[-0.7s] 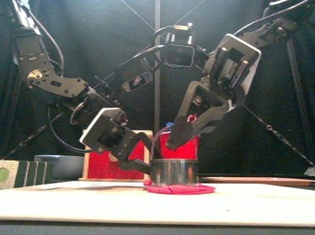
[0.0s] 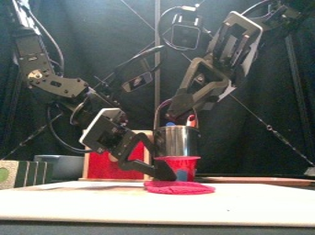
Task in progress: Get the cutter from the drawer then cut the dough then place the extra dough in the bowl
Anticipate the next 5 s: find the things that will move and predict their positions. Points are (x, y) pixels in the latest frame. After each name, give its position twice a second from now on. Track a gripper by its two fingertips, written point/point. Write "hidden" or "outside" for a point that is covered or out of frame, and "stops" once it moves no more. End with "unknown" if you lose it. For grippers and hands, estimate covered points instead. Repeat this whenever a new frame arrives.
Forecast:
metal round cutter with handle: (177, 134) (213, 140) (232, 149) (237, 160) (241, 168) stops
pink dough: (179, 187) (175, 187) (172, 187) (171, 187) (170, 187) (170, 187) (171, 188) (171, 188) (184, 148) (165, 103) (126, 92)
robot's left gripper: (154, 163)/(152, 166) (152, 164)/(151, 166) (147, 154)/(145, 155) (150, 143)/(148, 142) (157, 142)/(151, 143) (163, 159)/(153, 163) (162, 163)/(150, 166) (159, 168)/(150, 170) (178, 129)/(174, 127) (153, 89)/(148, 85) (119, 84)/(118, 80)
robot's right gripper: (176, 101)/(174, 111) (209, 107)/(206, 116) (234, 120)/(230, 128) (240, 118)/(232, 132) (237, 113)/(227, 130) (236, 113)/(227, 130) (236, 113)/(227, 130) (236, 113)/(227, 130) (236, 113)/(227, 130) (240, 115)/(232, 133) (245, 119)/(236, 136)

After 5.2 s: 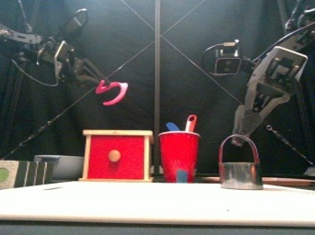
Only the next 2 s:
pink dough: (113, 92) (82, 117) hidden hidden hidden
robot's left gripper: (105, 84)/(106, 80) (76, 106)/(78, 103) (67, 118)/(68, 116) (67, 120)/(68, 116) (75, 108)/(78, 103)
robot's right gripper: (244, 120)/(235, 137) (247, 124)/(239, 140) (245, 117)/(236, 134) (241, 114)/(233, 131) (235, 111)/(228, 128)

